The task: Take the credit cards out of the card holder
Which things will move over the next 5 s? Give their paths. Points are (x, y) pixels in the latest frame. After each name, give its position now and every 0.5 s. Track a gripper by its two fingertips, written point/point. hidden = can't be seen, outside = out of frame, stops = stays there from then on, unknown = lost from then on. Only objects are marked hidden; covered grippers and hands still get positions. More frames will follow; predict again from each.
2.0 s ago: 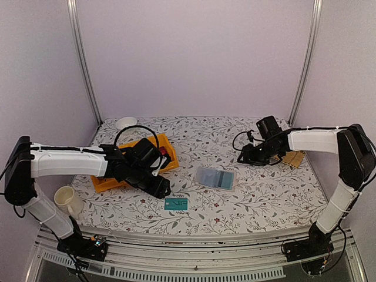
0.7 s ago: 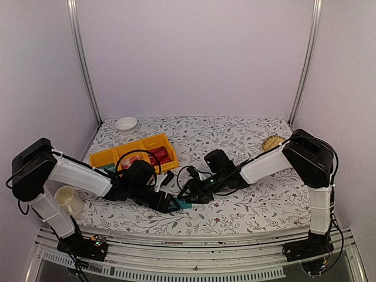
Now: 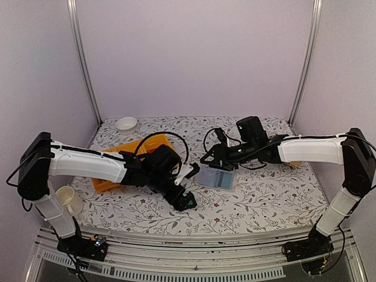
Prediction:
card holder with clear sleeves: (216, 179) (216, 179) (216, 179) (216, 179) (216, 179) (216, 179) (216, 179) (214, 179) (213, 179) (214, 176) (214, 168)
teal VIP card: (225, 180) (225, 180) (225, 180) (225, 180) (225, 180) (225, 180) (225, 180) (223, 179) (222, 178) (222, 173) (223, 164)
robot's left gripper: (181, 191)/(195, 205) (186, 192)/(194, 210) (183, 199)/(189, 216) (184, 201)/(187, 215) (184, 201)/(188, 211) (184, 197)/(188, 210) (174, 173)/(183, 186) (185, 172)/(201, 178) (199, 177)/(209, 176) (203, 179)/(211, 178) (196, 157)/(202, 166)
robot's right gripper: (201, 162)/(209, 166) (215, 173)/(224, 176) (215, 172)/(224, 174) (215, 171)/(223, 173) (217, 169)/(225, 171) (217, 169)/(225, 171) (221, 168)/(230, 171) (228, 176)/(238, 180) (223, 174)/(231, 178) (223, 174)/(223, 174) (228, 152)/(228, 152)

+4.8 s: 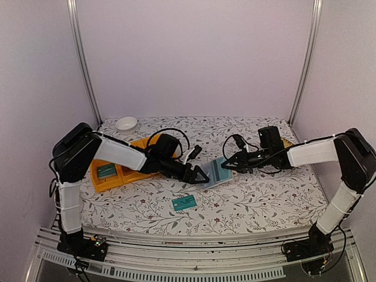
card holder with clear sleeves: (214, 174) (213, 161) (214, 160) (211, 156) (208, 149) (205, 150) (204, 152) (204, 150) (203, 155) (202, 161) (200, 163)
teal VIP card: (222, 169) (225, 158) (224, 158) (215, 157) (204, 152) (200, 153) (199, 153) (200, 154) (198, 160) (197, 166) (196, 169)
robot's left gripper: (199, 179)/(209, 180) (198, 148)/(199, 166) (209, 161)/(209, 169) (203, 166)/(203, 167) (202, 152)/(203, 153) (199, 154)/(199, 154) (200, 155)/(200, 155) (202, 153)/(202, 154) (202, 159)/(202, 160) (196, 169)/(196, 169) (195, 172)/(196, 172)
robot's right gripper: (222, 166)/(223, 167) (231, 147)/(231, 146) (225, 155)/(225, 154) (230, 155)/(229, 144) (226, 162)/(223, 152) (201, 165)/(216, 152) (193, 161)/(208, 146) (205, 147)/(218, 137) (218, 146)/(231, 139) (219, 161)/(227, 154) (213, 167)/(212, 162)

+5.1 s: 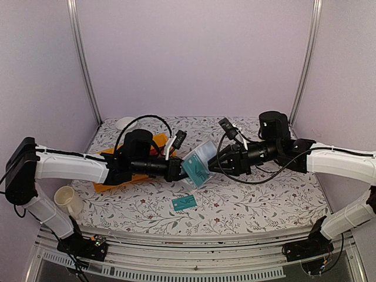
card holder with clear sleeves: (200, 164) (202, 166) (203, 170) (203, 170) (203, 171) (204, 171) (205, 172) (206, 172) (206, 172) (207, 172) (214, 183)
teal VIP card: (196, 170) (198, 172) (200, 176) (201, 177) (202, 178) (204, 178) (205, 179) (206, 178) (209, 176) (221, 167) (231, 157)
robot's left gripper: (197, 170)/(197, 170) (202, 172)/(202, 173) (203, 176)/(203, 176) (204, 180)/(204, 180) (204, 178)/(204, 179) (204, 178)/(204, 179) (204, 178)/(205, 179) (204, 178)/(205, 179) (204, 179)/(204, 179) (204, 179)/(204, 180) (202, 185)/(203, 185)
robot's right gripper: (210, 168)/(209, 164) (207, 171)/(207, 168) (210, 168)/(210, 164) (206, 177)/(205, 173) (207, 179)/(206, 177) (212, 178)/(211, 177) (215, 180)/(213, 179) (218, 179)/(217, 178) (220, 176)/(219, 176) (230, 167)/(230, 166) (243, 153)/(243, 152)

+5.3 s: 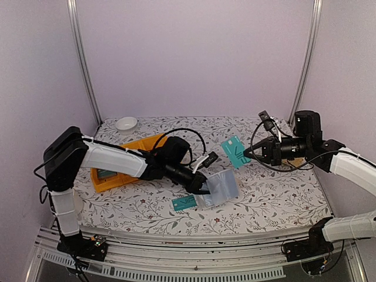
card holder with clear sleeves: (217, 189) (227, 198) stops
teal VIP card: (236, 152) (239, 151) (219, 164) (203, 176) (165, 163) (119, 154) (92, 159) (101, 162) (106, 163) stops
robot's left gripper: (215, 191)/(215, 191) (219, 195)/(227, 199) (193, 133)/(193, 148) (199, 169)/(197, 174) (191, 170)/(191, 170) (101, 138)/(101, 138) (90, 154)/(90, 154) (102, 159)/(102, 159) (105, 157)/(105, 157) (105, 157)/(105, 157) (100, 158)/(106, 154)
robot's right gripper: (244, 153)/(244, 153) (248, 153)/(248, 152) (234, 162)/(234, 162) (209, 176)/(209, 175) (208, 174)/(209, 163) (222, 161)/(227, 152) (228, 156)/(233, 147) stops

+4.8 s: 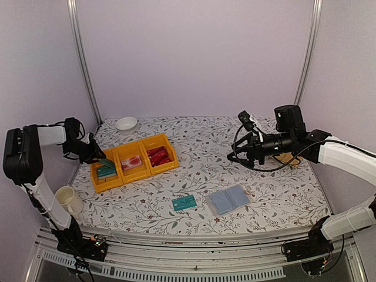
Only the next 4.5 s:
robot's left gripper: (102, 159)/(106, 156) (93, 151)/(102, 146) (98, 129)/(109, 125) (127, 122)/(138, 121) (148, 142)/(166, 147) (84, 151)/(105, 145) (68, 158)/(89, 151) (71, 148)/(92, 144) (83, 159)/(103, 159) (83, 151)/(103, 151)
robot's right gripper: (228, 157)/(232, 147) (228, 157)/(232, 147) (235, 158)/(248, 151) (242, 189)/(257, 185) (237, 186)/(254, 183) (262, 151)/(278, 153) (297, 149)/(316, 152) (287, 158)/(307, 157) (284, 147)/(304, 144) (285, 144)/(304, 143)

